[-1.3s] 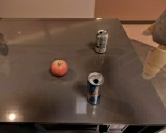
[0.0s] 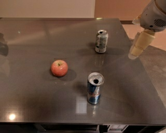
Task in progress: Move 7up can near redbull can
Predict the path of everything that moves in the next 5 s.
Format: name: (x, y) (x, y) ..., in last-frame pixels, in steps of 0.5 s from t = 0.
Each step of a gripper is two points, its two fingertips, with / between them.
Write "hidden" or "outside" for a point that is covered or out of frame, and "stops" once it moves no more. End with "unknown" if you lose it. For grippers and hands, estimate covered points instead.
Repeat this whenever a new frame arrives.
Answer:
white and green 7up can: (101, 42) (101, 42) (101, 42) (101, 42) (101, 42) (101, 42) (104, 43) (107, 45) (110, 51) (112, 58) (114, 66)
robot gripper: (132, 57)/(134, 22) (123, 51)/(129, 21) (113, 49)/(120, 24) (104, 48)/(112, 27) (101, 45)/(107, 30) (98, 43)/(103, 33) (99, 44)/(103, 35) (103, 45)/(106, 36) (108, 51)/(109, 40) (110, 60)/(110, 47) (113, 70)/(110, 55)

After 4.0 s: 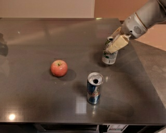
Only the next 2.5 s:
white and green 7up can: (110, 51) (112, 58) (114, 66) (115, 73) (115, 80) (114, 82)
robot gripper: (108, 51)/(109, 40) (110, 60)/(110, 47) (113, 70)/(110, 55) (115, 78)/(110, 62) (116, 85)/(109, 69) (116, 88)/(108, 71)

